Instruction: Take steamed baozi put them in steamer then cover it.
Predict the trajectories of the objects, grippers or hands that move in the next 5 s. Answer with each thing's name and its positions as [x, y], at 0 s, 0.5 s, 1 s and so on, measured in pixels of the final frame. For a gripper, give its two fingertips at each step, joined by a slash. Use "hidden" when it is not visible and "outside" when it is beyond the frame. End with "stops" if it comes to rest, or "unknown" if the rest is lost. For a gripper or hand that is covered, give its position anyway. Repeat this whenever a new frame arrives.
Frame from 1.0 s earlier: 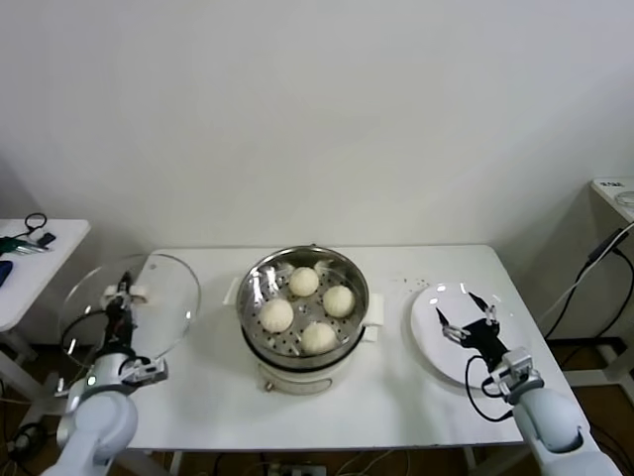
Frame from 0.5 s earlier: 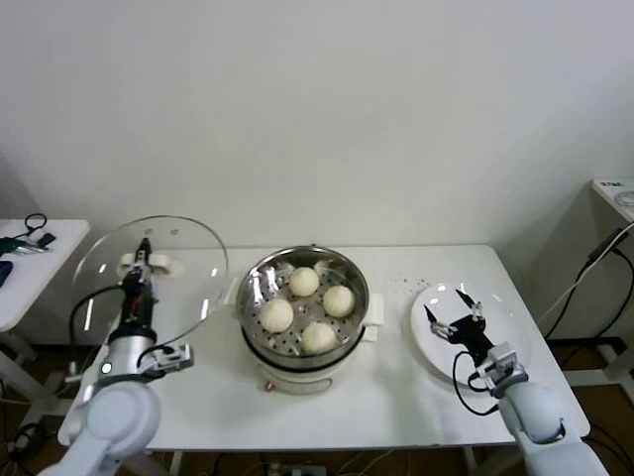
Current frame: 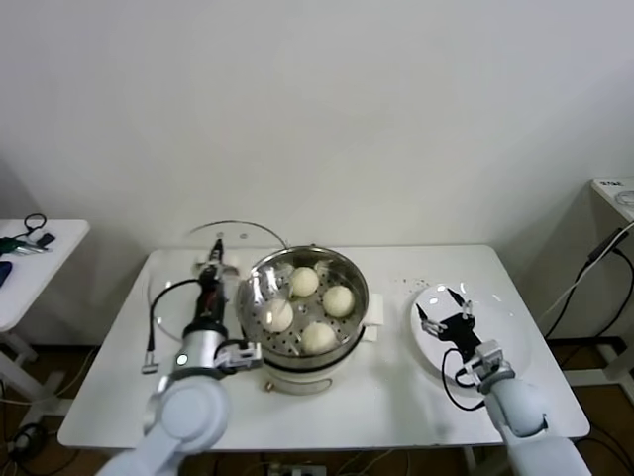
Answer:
glass lid with white handle: [221, 285] [250, 290] [279, 295] [302, 301] stops
robot's left gripper: [211, 239]/[212, 242] [279, 242]/[279, 245] [303, 249]/[303, 252] [302, 256]/[302, 259] [301, 258]/[302, 261] [301, 259]/[301, 262] [298, 254]/[299, 266] [287, 252]/[294, 282] [260, 257]/[274, 288] [173, 268]/[209, 290] [125, 289]/[173, 296]
robot's right gripper: [449, 291]/[417, 305] [451, 292]/[419, 305] [458, 293]/[425, 305] [458, 293]/[425, 305] [458, 293]/[426, 306] [459, 294]/[427, 307] [462, 295]/[429, 308] [466, 296]/[433, 308] [469, 296]/[436, 308] [469, 295]/[436, 307] [475, 296]/[440, 307]

